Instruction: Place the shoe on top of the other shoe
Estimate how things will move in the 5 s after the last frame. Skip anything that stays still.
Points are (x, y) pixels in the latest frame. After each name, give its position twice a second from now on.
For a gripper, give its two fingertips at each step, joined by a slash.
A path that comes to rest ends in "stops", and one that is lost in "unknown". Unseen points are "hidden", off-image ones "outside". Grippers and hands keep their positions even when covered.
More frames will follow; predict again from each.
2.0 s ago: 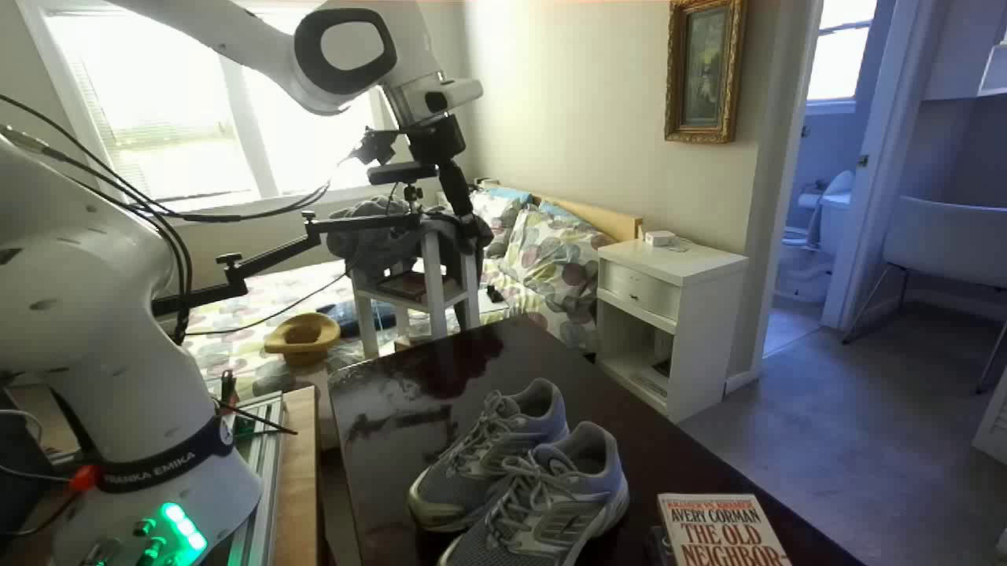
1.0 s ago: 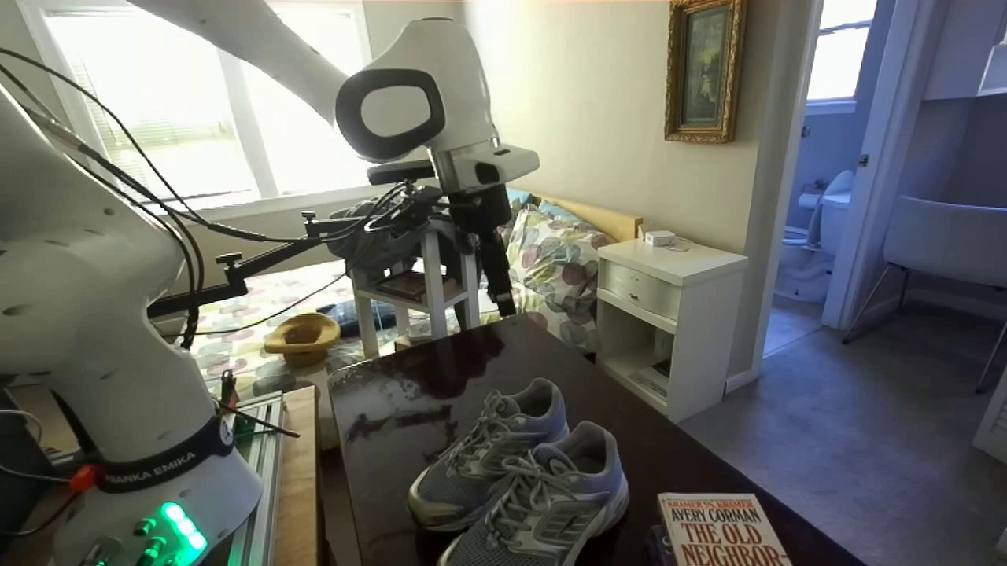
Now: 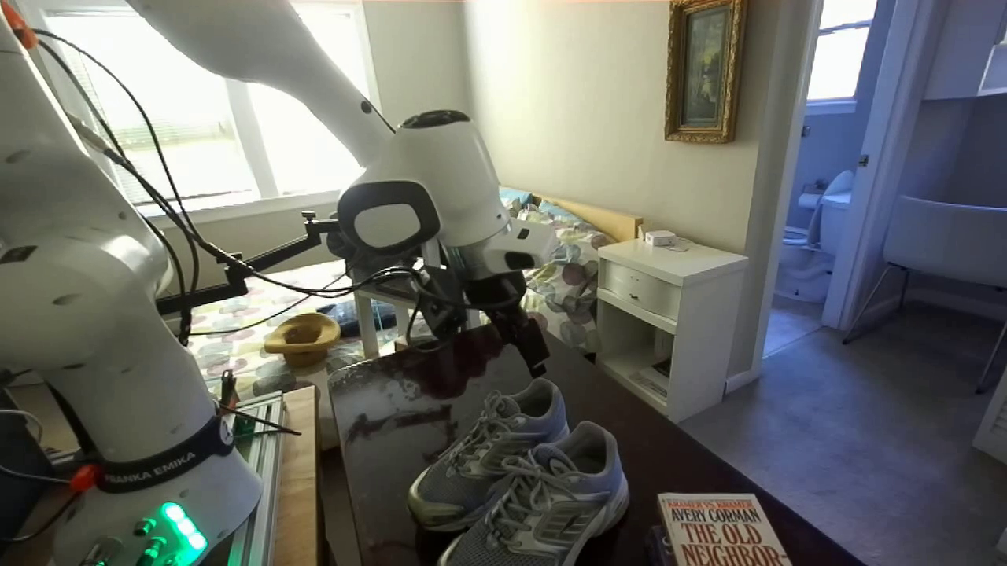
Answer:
gray running shoe: (488, 453) (488, 453) (489, 453) (490, 453) (491, 453) (491, 440) (500, 419) (519, 389) (521, 377) (516, 382) (510, 390)
gripper: (537, 372)/(511, 342) (548, 414)/(521, 380) (563, 419)/(536, 387) (559, 426)/(534, 394) (556, 425)/(541, 405) (548, 421)/(546, 417) (547, 405)/(546, 402) (562, 359)/(560, 357) (562, 336)/(560, 334) (557, 341)/(554, 339) (562, 363)/(558, 361)

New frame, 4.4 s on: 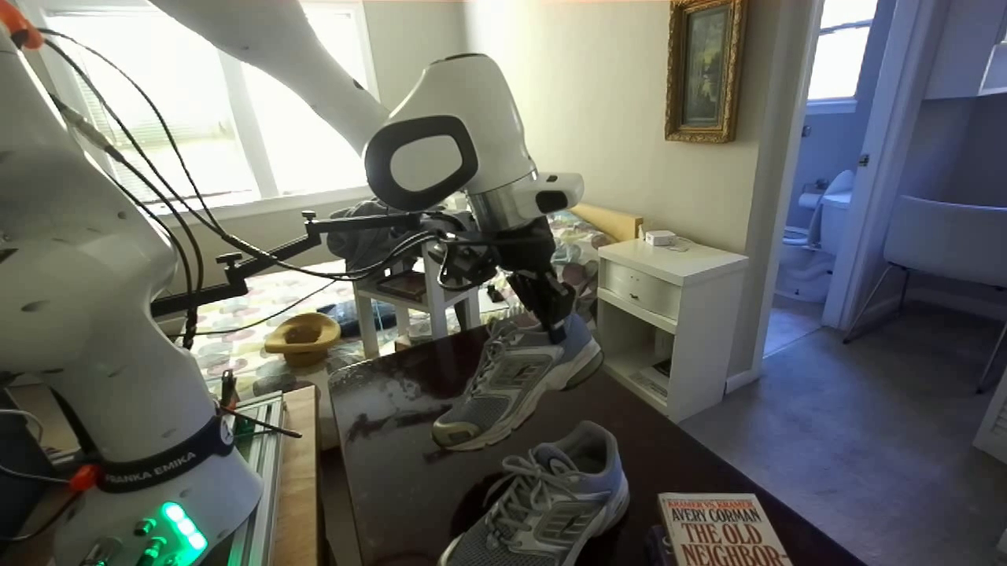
gray running shoe: (518, 380) (511, 389) (505, 397) (494, 402) (475, 399) (477, 415) (480, 430) (484, 443) (495, 451) (506, 459) (516, 463)
gripper: (559, 340)/(556, 338) (561, 359)/(558, 357) (561, 357)/(558, 355) (536, 356)/(533, 354) (523, 354)/(520, 351) (523, 366)/(520, 363) (525, 391)/(521, 387) (533, 381)/(529, 378) (549, 384)/(545, 380) (566, 392)/(561, 389) (582, 401)/(577, 397)

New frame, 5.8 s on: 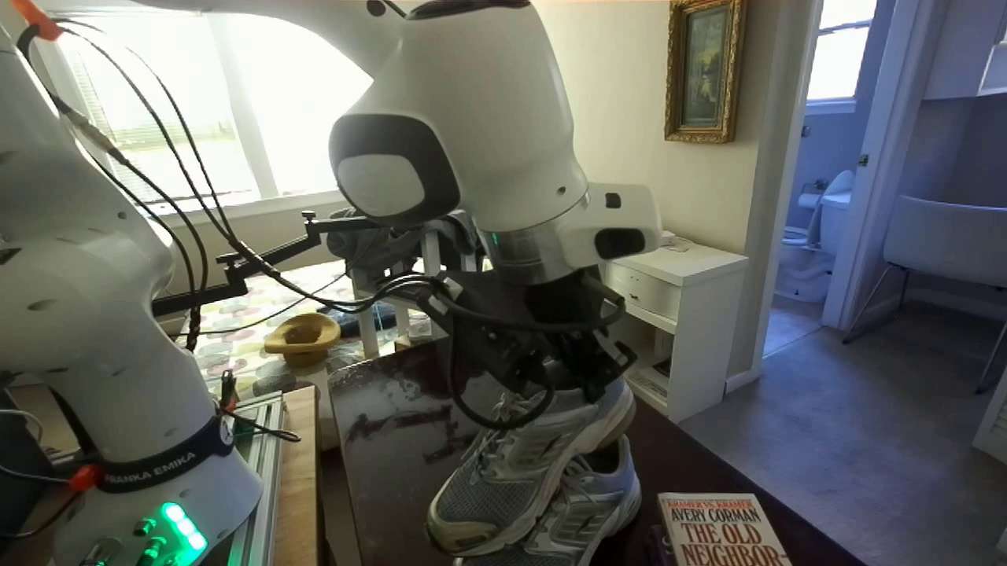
gripper: (595, 395)/(590, 392) (588, 398)/(583, 394) (596, 406)/(591, 402) (610, 414)/(605, 410) (618, 417)/(612, 413) (642, 425)/(602, 397) (658, 428)/(593, 382) (660, 425)/(595, 380) (640, 370)/(579, 334) (587, 336)/(542, 296) (552, 308)/(523, 275)

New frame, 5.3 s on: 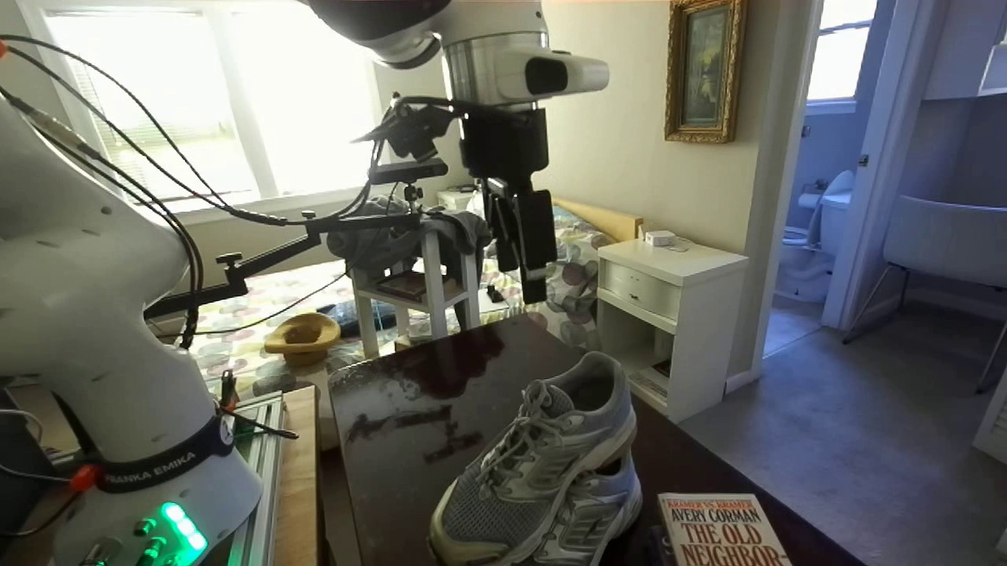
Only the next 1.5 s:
gripper: (534, 299)/(510, 271) (509, 279)/(497, 255) (492, 276)/(491, 253) (490, 275)/(491, 252)

